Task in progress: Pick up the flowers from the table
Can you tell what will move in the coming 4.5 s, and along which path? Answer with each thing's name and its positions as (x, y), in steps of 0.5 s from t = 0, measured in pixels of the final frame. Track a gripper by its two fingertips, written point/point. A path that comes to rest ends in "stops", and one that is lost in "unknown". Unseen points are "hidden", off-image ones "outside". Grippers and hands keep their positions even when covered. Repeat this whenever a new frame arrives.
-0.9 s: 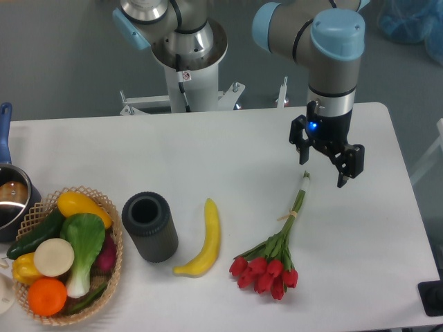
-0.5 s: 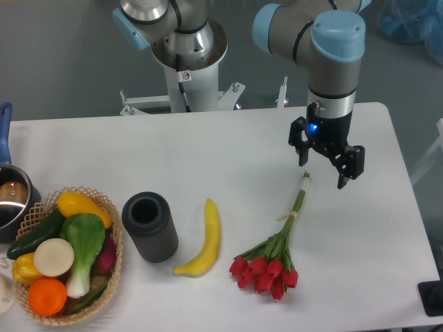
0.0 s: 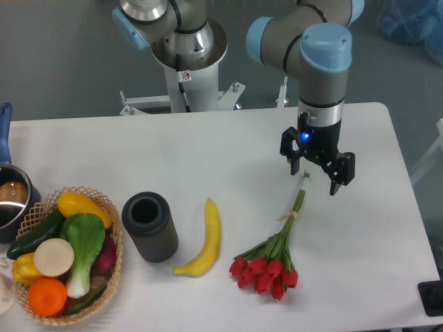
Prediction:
bunch of red tulips: (274, 252) (274, 252) (274, 252) (274, 252) (275, 252) (277, 254) (278, 255) (282, 257) (284, 260) (279, 255)
gripper: (332, 192)/(296, 173) (325, 203)/(288, 187) (317, 220)/(280, 204) (308, 235)/(274, 218) (302, 244)/(270, 226) (297, 249)/(273, 237) (288, 246)/(280, 242) (295, 245)/(290, 243) (296, 246)/(289, 244) (286, 246)/(278, 243)

